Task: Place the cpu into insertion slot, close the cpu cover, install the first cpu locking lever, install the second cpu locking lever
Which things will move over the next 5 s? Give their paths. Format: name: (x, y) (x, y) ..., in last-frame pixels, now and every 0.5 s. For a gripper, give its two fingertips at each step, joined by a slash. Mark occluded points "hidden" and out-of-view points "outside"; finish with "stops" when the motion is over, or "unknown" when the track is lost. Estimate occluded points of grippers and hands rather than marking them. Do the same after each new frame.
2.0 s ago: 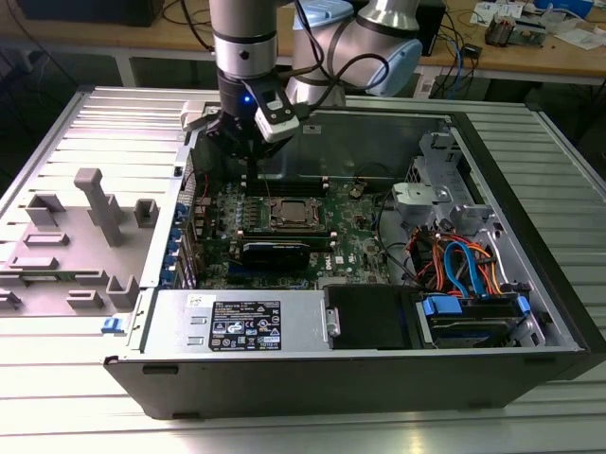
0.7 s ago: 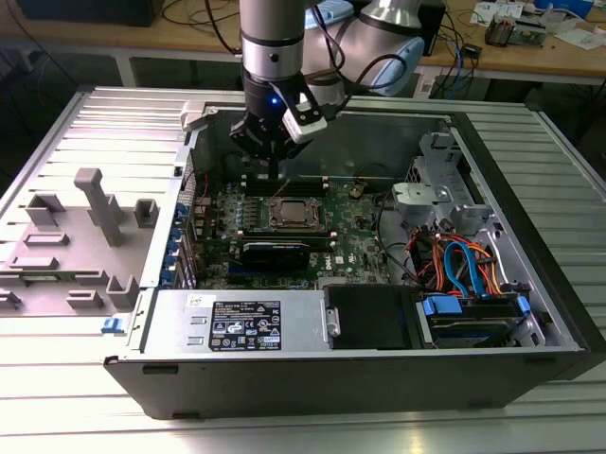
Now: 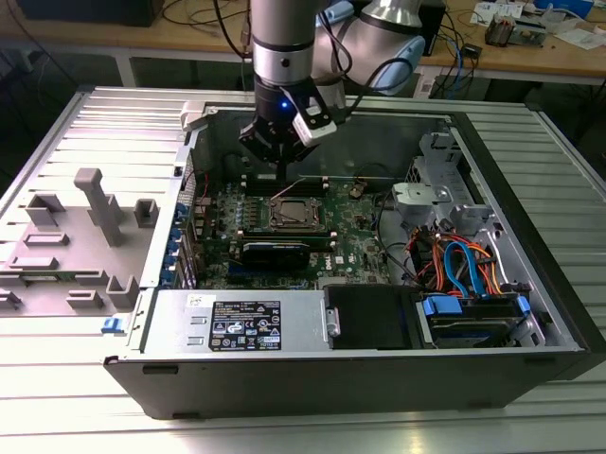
gripper: (280, 178)/(280, 178) (281, 180)/(281, 180) (283, 181)/(282, 181) (284, 182)/(284, 182) (284, 182)/(284, 182) (286, 183)/(285, 183) (287, 185)/(286, 185) (288, 184)/(287, 184) (294, 184)/(293, 184) (296, 186)/(296, 186) (299, 187)/(299, 187)

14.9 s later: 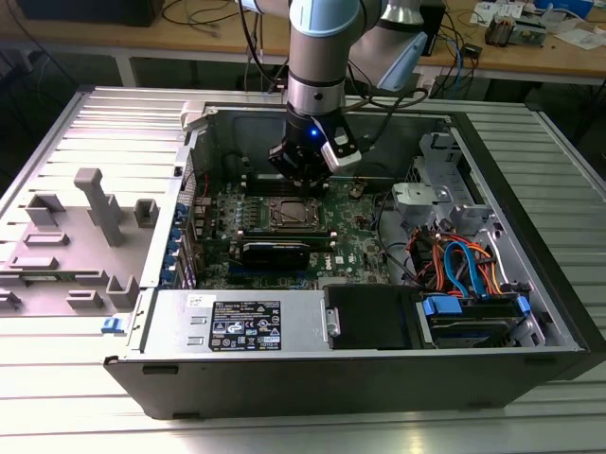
gripper: (303, 194)/(302, 194) (303, 195)/(302, 195) (303, 198)/(303, 198) (303, 195)/(303, 195) (304, 190)/(304, 190) (304, 189)/(304, 189) (304, 191)/(304, 191) (305, 196)/(304, 196) (305, 205)/(305, 205) (306, 212)/(305, 212) (305, 210)/(305, 210)

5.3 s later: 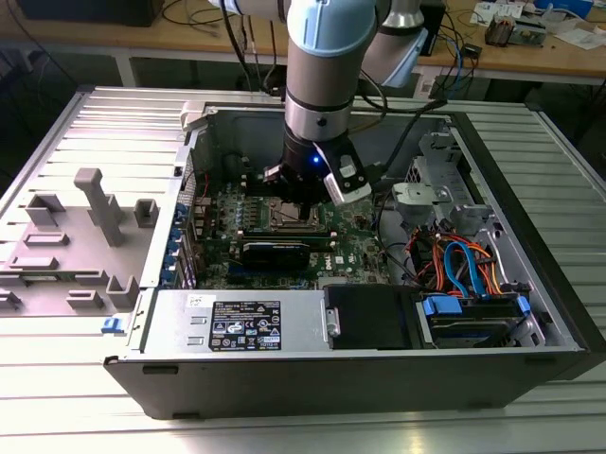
gripper: (303, 213)/(303, 213) (298, 218)/(298, 218) (294, 219)/(293, 219) (289, 222)/(289, 222) (286, 221)/(286, 221) (284, 221)/(283, 221) stops

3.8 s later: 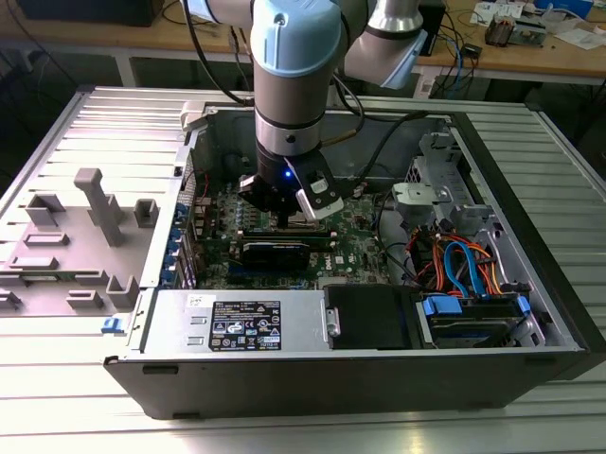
gripper: (281, 221)/(281, 221) (281, 221)/(281, 221) (280, 222)/(280, 222) (277, 223)/(277, 223) (274, 224)/(274, 224) (272, 224)/(271, 224) (270, 224)/(270, 224) stops

